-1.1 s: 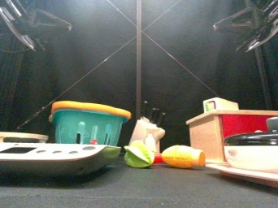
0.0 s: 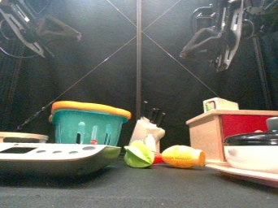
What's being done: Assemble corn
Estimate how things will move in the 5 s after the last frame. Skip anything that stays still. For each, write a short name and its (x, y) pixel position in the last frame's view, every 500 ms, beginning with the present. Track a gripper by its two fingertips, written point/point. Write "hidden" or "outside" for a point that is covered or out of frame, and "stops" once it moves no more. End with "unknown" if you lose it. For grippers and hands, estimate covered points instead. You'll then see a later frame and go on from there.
left gripper: (80, 36)/(79, 40) (76, 39)/(75, 42) (73, 41)/(71, 45) (71, 43)/(69, 47) (71, 44)/(69, 48) (70, 45)/(69, 49) (70, 47)/(68, 50) (69, 48)/(67, 51) stops
right gripper: (181, 55)/(183, 57) (183, 60)/(186, 63) (185, 66)/(189, 68) (182, 82)/(186, 83) (180, 87)/(183, 88) (178, 100)/(181, 101) (175, 123)/(183, 126) (175, 142)/(186, 143) (174, 154)/(186, 150) (170, 153)/(183, 150) (167, 154)/(181, 150)

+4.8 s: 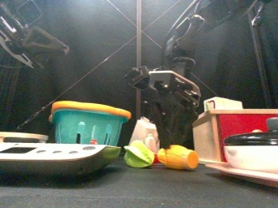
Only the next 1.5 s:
yellow toy corn cob: (178, 158) (181, 158) (184, 158) (182, 150)
right gripper: (165, 149)/(179, 148) (170, 163)/(185, 155) (173, 169)/(186, 159) (170, 162)/(184, 152)

